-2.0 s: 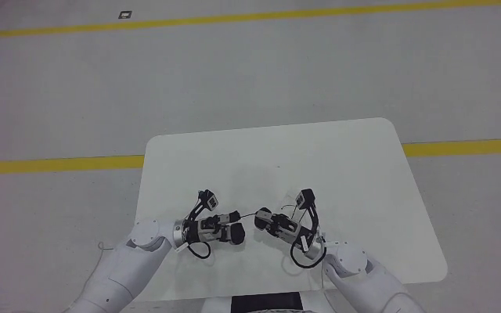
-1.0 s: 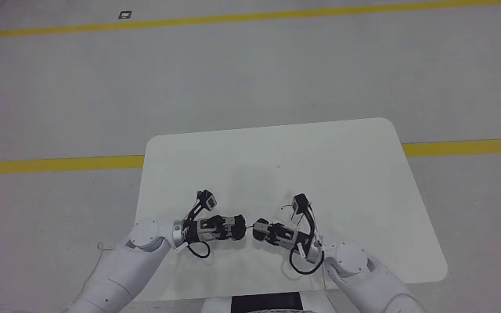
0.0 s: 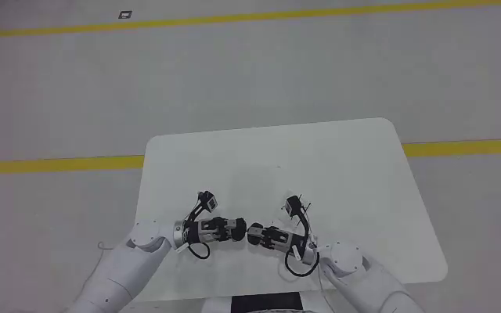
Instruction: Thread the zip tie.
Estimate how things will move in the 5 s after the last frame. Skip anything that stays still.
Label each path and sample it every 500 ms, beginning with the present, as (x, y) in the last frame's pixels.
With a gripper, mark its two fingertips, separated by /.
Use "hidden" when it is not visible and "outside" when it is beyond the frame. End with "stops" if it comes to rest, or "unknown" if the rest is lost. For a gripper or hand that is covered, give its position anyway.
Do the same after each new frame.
black zip tie: (237, 230) (239, 227) (240, 226) (239, 227) (238, 228) (236, 228) (236, 228) (233, 228) (230, 227) (228, 227) (224, 226)
robot's left gripper: (245, 228)/(244, 223) (246, 228)/(245, 226) (247, 228)/(247, 227) (247, 227)/(247, 226) (247, 227)/(247, 227) (247, 227)/(247, 226) (246, 227)/(246, 227) (243, 226)/(243, 226) (245, 224)/(245, 224) (236, 222)/(236, 222) (235, 222)/(235, 222)
robot's right gripper: (247, 230)/(247, 230) (251, 224)/(252, 224) (253, 222)/(253, 222) (251, 224)/(251, 225) (248, 227)/(248, 227) (246, 228)/(246, 229) (246, 229)/(246, 230) (262, 213)/(262, 227) stops

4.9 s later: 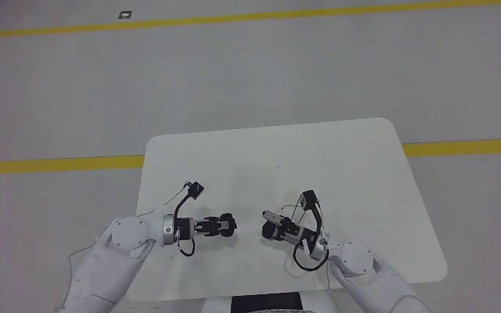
black zip tie: (225, 226) (219, 226) (222, 229) (223, 229) (221, 226) (218, 224) (214, 219) (216, 222) (217, 226) stops
robot's left gripper: (235, 224)/(235, 224) (227, 225)/(227, 225) (234, 229)/(234, 229) (236, 229)/(236, 229) (230, 222)/(230, 222) (229, 223)/(229, 223) (223, 217)/(223, 217) (226, 222)/(226, 222) stops
robot's right gripper: (265, 212)/(264, 227) (265, 212)/(264, 227) (265, 212)/(264, 227) (265, 212)/(264, 227) (265, 212)/(264, 227) (265, 212)/(264, 227) (265, 212)/(264, 227) (265, 212)/(264, 227) (263, 209)/(263, 223) (260, 208)/(256, 221) (251, 210)/(261, 214)

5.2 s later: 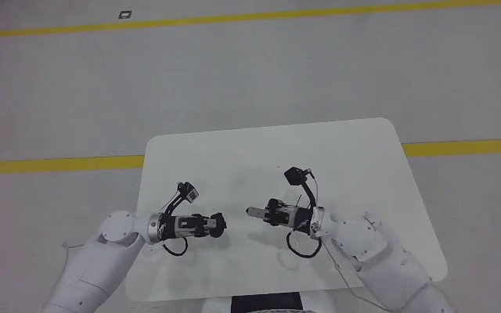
black zip tie: (215, 225) (214, 221) (204, 218) stops
robot's left gripper: (225, 224)/(225, 224) (224, 218)/(224, 218) (214, 216)/(214, 216) stops
robot's right gripper: (247, 211)/(269, 208) (247, 213)/(279, 207) (252, 216)/(288, 204) (259, 216)/(296, 207) (262, 214)/(298, 209) (263, 206)/(298, 208) (266, 206)/(300, 208) (280, 204)/(297, 206) (283, 206)/(299, 208) (284, 206)/(302, 208) (285, 208)/(303, 210)

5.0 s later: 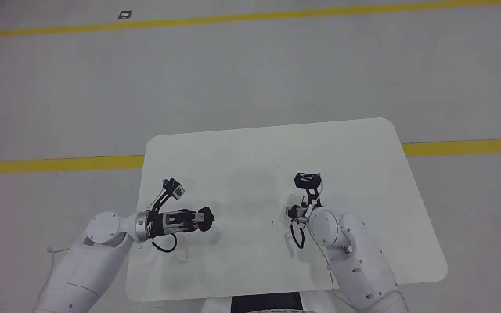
black zip tie: (204, 219) (204, 219) (204, 219) (204, 219) (204, 219) (204, 219) (204, 219) (206, 219) (216, 220) (223, 219) (229, 215)
black zip tie: (298, 207) (298, 207) (297, 207) (297, 207) (296, 207) (295, 206) (292, 202) (285, 198) (277, 195) (267, 195) (256, 195)
robot's left gripper: (213, 217)/(213, 217) (213, 217)/(213, 217) (213, 217)/(213, 217) (213, 217)/(213, 217) (213, 217)/(213, 217) (213, 217)/(213, 217) (213, 217)/(213, 217) (213, 217)/(213, 217) (221, 214)/(221, 214) (232, 216)/(232, 215) (239, 213)/(239, 213)
robot's right gripper: (285, 208)/(303, 210) (287, 209)/(301, 211) (295, 210)/(295, 210) (287, 210)/(302, 212) (288, 210)/(297, 212) (294, 209)/(294, 209) (289, 202)/(290, 202) (286, 201)/(286, 201) (279, 191)/(280, 191) (271, 196)/(271, 196) (254, 197)/(255, 197)

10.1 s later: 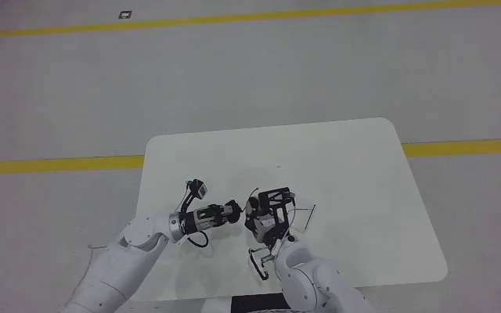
black zip tie: (230, 211) (230, 211) (230, 211) (230, 211) (230, 211) (230, 211) (230, 211) (225, 209) (217, 212) (208, 217) (208, 217)
robot's left gripper: (240, 208)/(240, 208) (240, 208)/(240, 208) (240, 208)/(240, 208) (240, 208)/(240, 208) (240, 208)/(240, 208) (240, 208)/(240, 208) (240, 208)/(240, 208) (236, 204)/(236, 204) (218, 215)/(218, 215) stops

